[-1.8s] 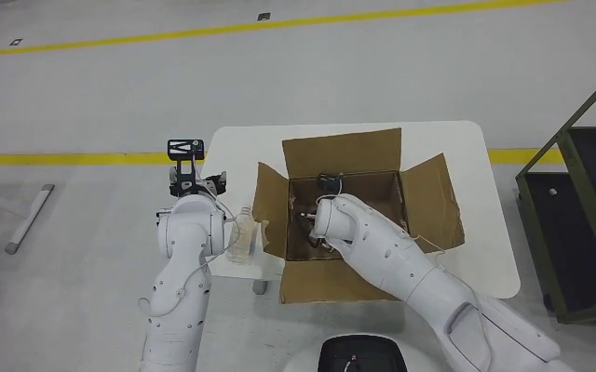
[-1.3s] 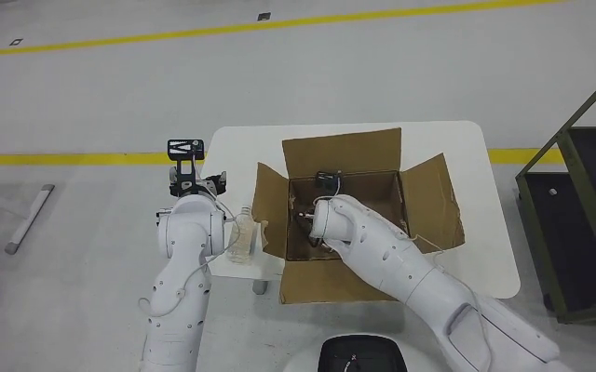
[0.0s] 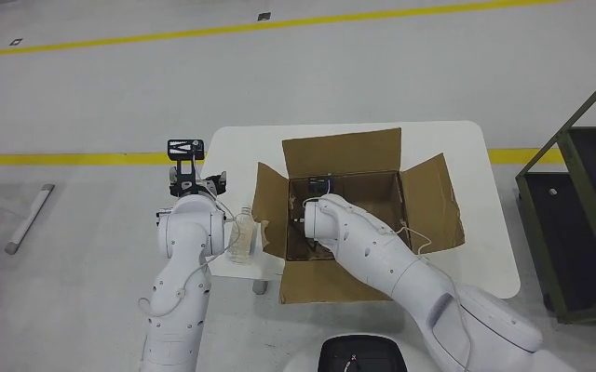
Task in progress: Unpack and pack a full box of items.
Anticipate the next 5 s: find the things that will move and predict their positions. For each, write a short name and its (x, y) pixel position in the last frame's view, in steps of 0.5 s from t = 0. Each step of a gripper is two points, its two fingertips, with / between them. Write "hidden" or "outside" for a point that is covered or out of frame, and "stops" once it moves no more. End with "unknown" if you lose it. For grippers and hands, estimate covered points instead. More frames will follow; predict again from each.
robot's right gripper: (302, 221)/(349, 224) (302, 221)/(349, 224) (302, 221)/(349, 224) (302, 221)/(348, 224) (303, 223)/(345, 224) (317, 226)/(333, 226) (317, 222)/(332, 223) (322, 221)/(338, 222) (339, 226)/(358, 226) (328, 226)/(377, 224) (329, 226)/(378, 221)

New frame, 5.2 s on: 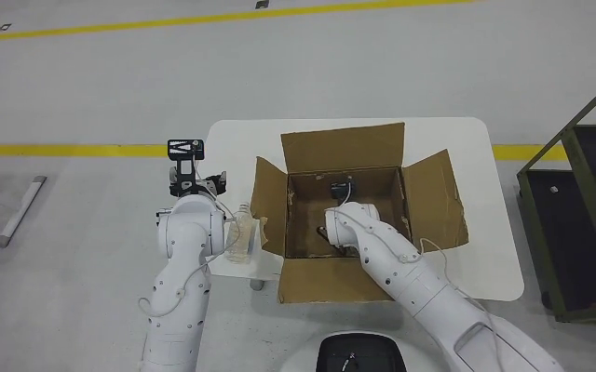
white spray bottle: hidden hidden hidden hidden hidden (356, 199) (423, 198) (497, 227) (479, 257) (461, 262) (447, 261)
robot's right gripper: (331, 229)/(380, 225) (335, 230)/(375, 229) (339, 229)/(369, 229) (339, 220)/(349, 220) (344, 200)/(353, 202) (342, 199)/(350, 202) (416, 176)/(417, 180) (487, 233)/(500, 235) (471, 257)/(484, 258) (457, 259)/(468, 260) (443, 258)/(470, 259)

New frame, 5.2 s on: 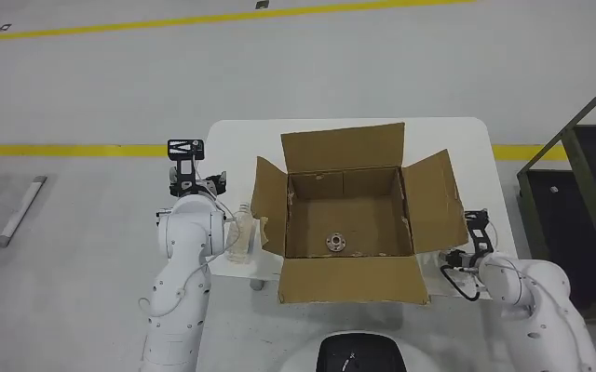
robot's right gripper: (438, 255)/(482, 257) (469, 178)/(531, 192) (375, 193)/(379, 192) (361, 213)/(361, 213) (346, 222)/(346, 222) (327, 236)/(350, 227) (321, 242)/(353, 230) (325, 243)/(347, 235) (328, 244)/(345, 237) (330, 223)/(334, 222) (384, 185)/(388, 186)

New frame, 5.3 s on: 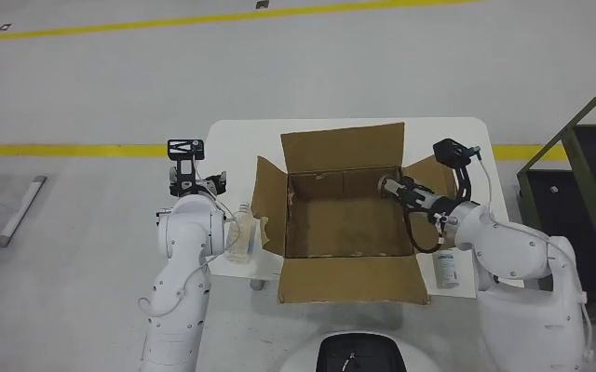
round metal flange: (386, 186) (423, 156) (533, 219) (490, 257) (469, 260) stops
robot's left gripper: (169, 176)/(229, 174) (169, 176)/(229, 174) (169, 176)/(229, 174) (169, 176)/(229, 174) (169, 176)/(229, 174) (169, 176)/(229, 174) (169, 176)/(229, 174) (169, 176)/(229, 174) (184, 210)/(236, 224) (189, 218)/(239, 232) (199, 229)/(247, 244)
robot's right gripper: (388, 185)/(392, 186) (426, 154)/(429, 156) (534, 217)/(540, 218) (487, 256)/(492, 256) (467, 258)/(474, 258) (457, 233)/(510, 239) (535, 131)/(553, 133) (512, 136)/(513, 136) stops

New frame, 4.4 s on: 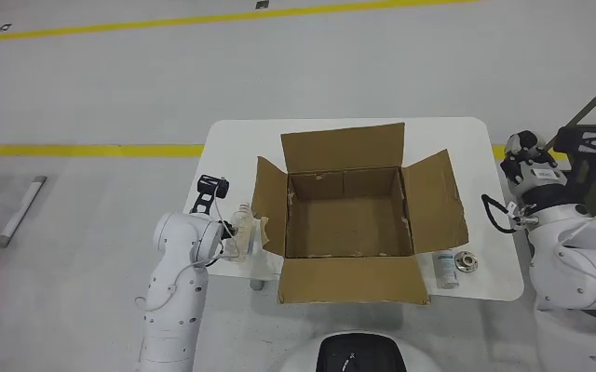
clear plastic bottle: (240, 234) (240, 234) (240, 234) (240, 234) (240, 234) (238, 231) (224, 221) (238, 194) (258, 163) (278, 141) (300, 158)
robot's left gripper: (189, 217)/(239, 232) (198, 226)/(247, 240) (203, 235)/(249, 248) (208, 238)/(253, 247) (213, 242)/(257, 250) (225, 246)/(249, 250) (211, 233)/(236, 238) (195, 210)/(223, 215) (224, 167)/(252, 176) (266, 158)/(293, 174) (265, 162)/(292, 178)

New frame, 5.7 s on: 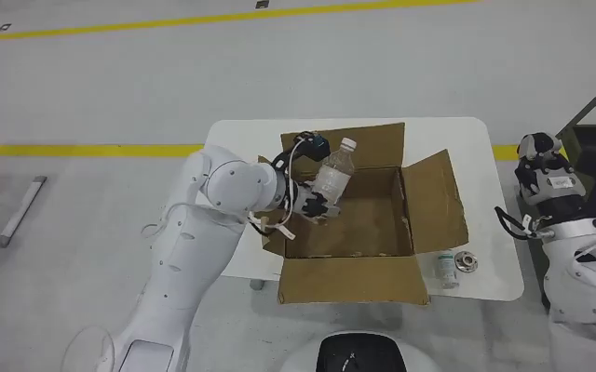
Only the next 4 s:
clear plastic bottle: (331, 181) (337, 196) (342, 211) (333, 214) (325, 216) (325, 220) (324, 223) (328, 232) (328, 234)
robot's left gripper: (314, 197)/(338, 213) (321, 211)/(345, 226) (327, 223)/(352, 237) (318, 228)/(346, 231) (308, 234)/(335, 237) (310, 237)/(337, 240) (309, 238)/(336, 240) (297, 233)/(347, 236) (291, 202)/(341, 206)
robot's right gripper: (526, 135)/(526, 135) (529, 133)/(530, 133) (524, 134)/(524, 134) (516, 136)/(517, 136) (514, 136)/(514, 136) (508, 137)/(508, 137) (507, 138)/(508, 138) (505, 137)/(505, 137) (493, 144)/(493, 144)

